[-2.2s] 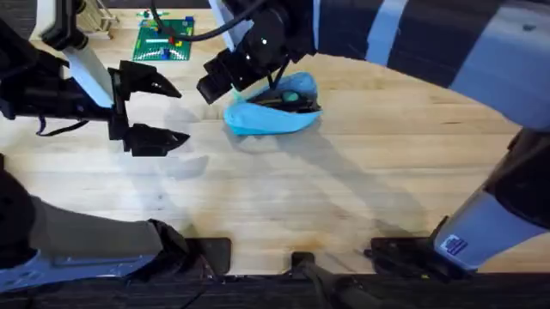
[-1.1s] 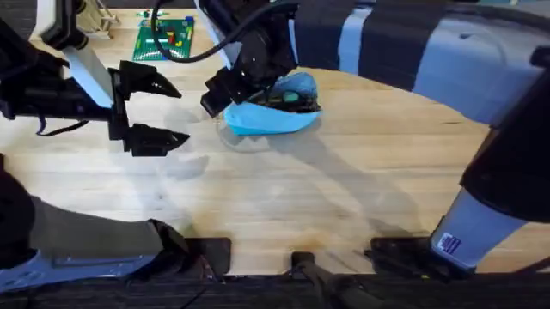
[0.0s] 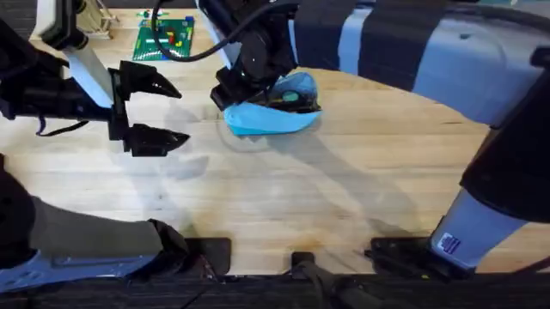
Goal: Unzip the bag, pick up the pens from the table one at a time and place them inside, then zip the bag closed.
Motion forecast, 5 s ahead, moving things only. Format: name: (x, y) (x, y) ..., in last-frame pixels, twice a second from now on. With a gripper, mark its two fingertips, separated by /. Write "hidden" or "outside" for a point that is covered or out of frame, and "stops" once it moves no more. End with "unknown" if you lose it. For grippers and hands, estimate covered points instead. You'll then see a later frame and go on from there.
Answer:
robot's left gripper: (180, 96)/(190, 132) (180, 96)/(190, 132) (180, 96)/(190, 132) (180, 96)/(190, 132) (181, 97)/(190, 133) (189, 94)/(197, 132) (217, 90)/(221, 125) (226, 85)/(230, 120) (231, 85)/(234, 120) (231, 85)/(234, 119) (232, 94)/(233, 109)
robot's right gripper: (230, 99)/(245, 89) (237, 94)/(238, 94) (238, 94)/(238, 94) (233, 86)/(233, 86) stops

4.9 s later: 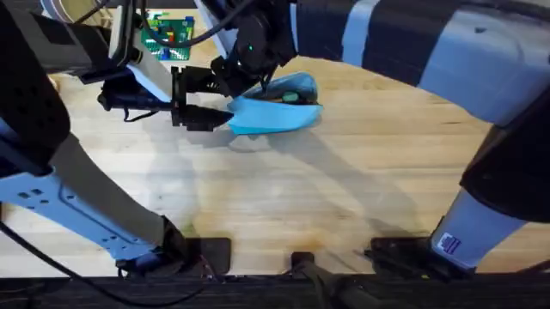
light blue zippered pencil bag: (273, 106) (273, 106) (273, 106) (274, 104) (275, 103) (276, 103) (279, 102) (303, 96) (315, 93) stops
robot's left gripper: (231, 93)/(233, 111) (232, 101)/(232, 101) (233, 101)/(233, 102) (234, 100)/(234, 100) (234, 99)/(234, 99) (235, 96)/(235, 96) (236, 95)/(236, 95) (233, 99)/(233, 99) stops
robot's right gripper: (233, 86)/(233, 86) (233, 86)/(233, 86) (241, 88)/(241, 88) (249, 85)/(249, 85) (250, 84)/(250, 84) (252, 77)/(252, 77) (261, 76)/(261, 76) (308, 55)/(308, 55) (315, 54)/(315, 54) (309, 58)/(309, 58) (302, 62)/(302, 62)

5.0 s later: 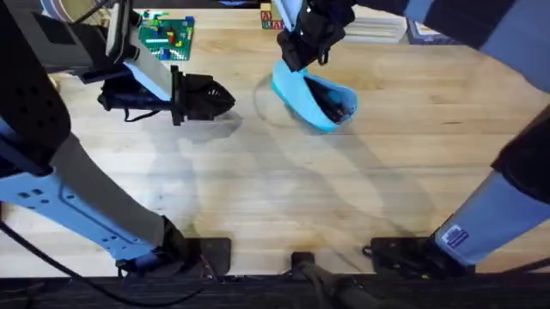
robot's left gripper: (233, 99)/(233, 99) (233, 99)/(233, 99) (233, 97)/(233, 97) (245, 87)/(246, 101) (246, 75)/(250, 113) (244, 66)/(248, 103) (261, 54)/(264, 89) (282, 56)/(283, 92) (282, 57)/(283, 93) (284, 63)/(285, 97) (284, 63)/(285, 97)
robot's right gripper: (302, 62)/(302, 62) (299, 67)/(299, 67) (294, 73)/(295, 73) stops

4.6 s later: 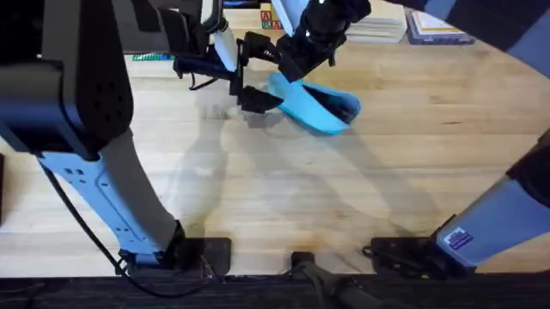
robot's left gripper: (284, 63)/(285, 97) (285, 68)/(285, 92) (285, 80)/(285, 80) stops
robot's right gripper: (295, 75)/(295, 75) (295, 75)/(295, 75) (295, 75)/(295, 75) (304, 75)/(304, 75) (332, 77)/(332, 77) (355, 81)/(355, 81) (357, 80)/(358, 80) (368, 66)/(369, 66) (401, 42)/(402, 41) (418, 55)/(483, 33) (427, 99)/(489, 80)

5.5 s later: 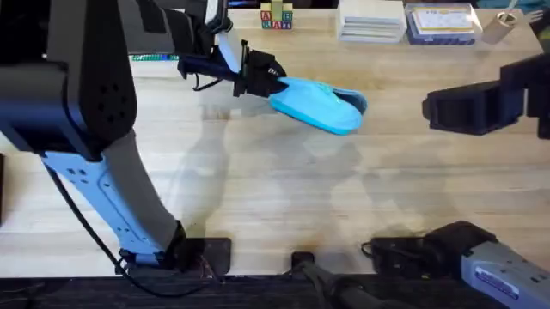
robot's right gripper: (428, 99)/(490, 81) (384, 73)/(435, 51) (339, 70)/(376, 47) (323, 82)/(353, 62) (312, 94)/(338, 75) (311, 99)/(331, 83) (317, 94)/(326, 87) (322, 91)/(322, 91) (322, 90)/(323, 90) (328, 81)/(328, 81) (329, 82)/(330, 82)

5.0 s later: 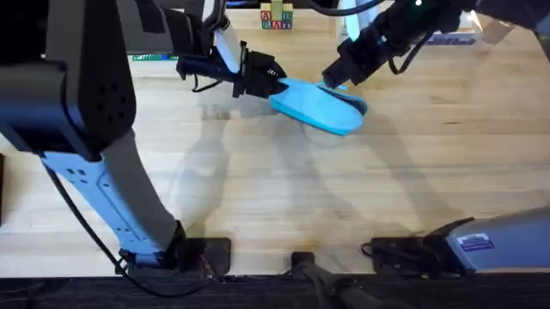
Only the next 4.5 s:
robot's right gripper: (329, 82)/(330, 82) (341, 90)/(341, 90) (361, 95)/(361, 95) (372, 100)/(372, 100) (385, 112)/(385, 112) (409, 117)/(409, 117) (426, 99)/(426, 99) (424, 101)/(424, 101) (387, 116)/(435, 99) (380, 140)/(428, 130)

